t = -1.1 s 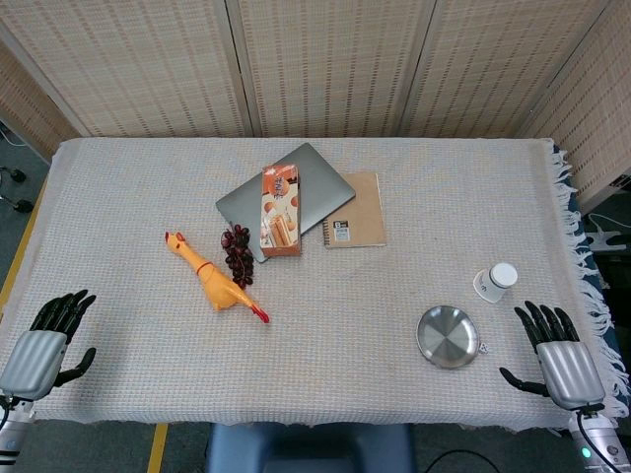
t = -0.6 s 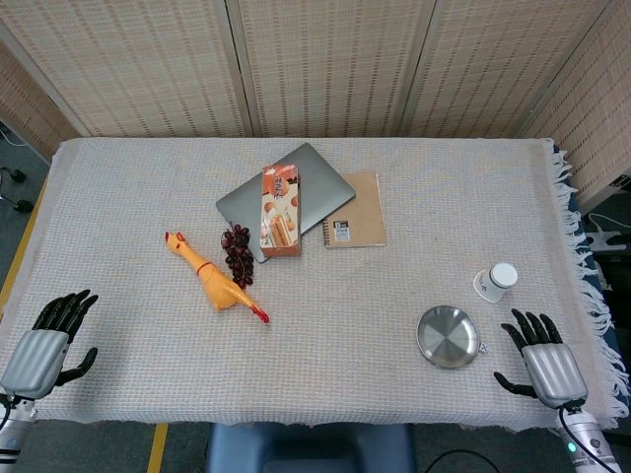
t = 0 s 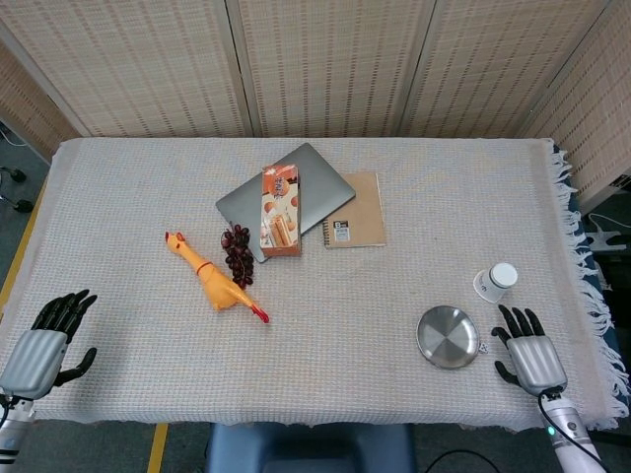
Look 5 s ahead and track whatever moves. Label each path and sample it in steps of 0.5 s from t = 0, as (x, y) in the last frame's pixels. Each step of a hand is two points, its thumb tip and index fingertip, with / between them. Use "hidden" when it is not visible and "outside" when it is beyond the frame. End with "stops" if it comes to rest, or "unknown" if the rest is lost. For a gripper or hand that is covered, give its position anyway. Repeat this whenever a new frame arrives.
small white die: (483, 348) (483, 348) (484, 348) (486, 347) (468, 332) (425, 328) (426, 329) (426, 329) (426, 329) hidden hidden
white paper cup: (495, 282) (495, 282) (495, 282) (495, 282) (495, 282) (495, 282) (495, 282) (492, 282) (478, 287) (438, 317) (433, 325)
right robot hand: (496, 362)/(492, 333) (487, 361)/(482, 341) (483, 357)/(480, 341) (484, 354)/(483, 342) (467, 338)/(464, 326) (484, 328)/(479, 274) (505, 304)/(502, 255) (495, 295)/(492, 261) (480, 297)/(477, 271) (442, 328)/(434, 301) (438, 337)/(428, 310)

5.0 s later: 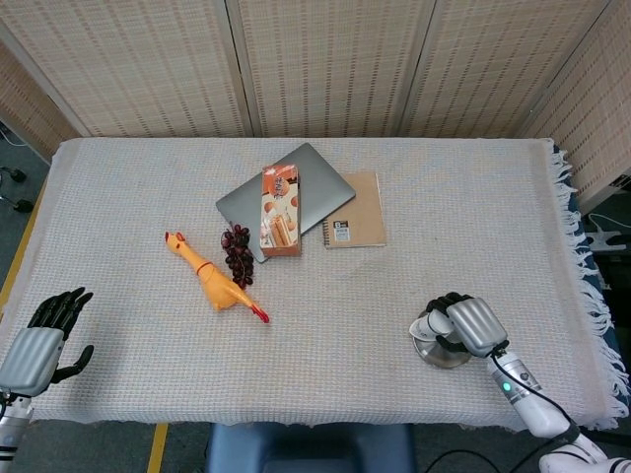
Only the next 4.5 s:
white paper cup: (433, 325) (439, 329) (443, 334) (441, 329) (441, 335) (442, 333) (450, 338) (476, 303) (488, 298) (489, 298)
right robot hand: (438, 337)/(428, 310) (444, 340)/(434, 314) (447, 345)/(437, 319) (443, 340)/(434, 315) (444, 347)/(434, 322) (444, 344)/(435, 319) (452, 350)/(443, 323) (477, 316)/(472, 288) (490, 316)/(485, 274) (503, 324)/(502, 269)

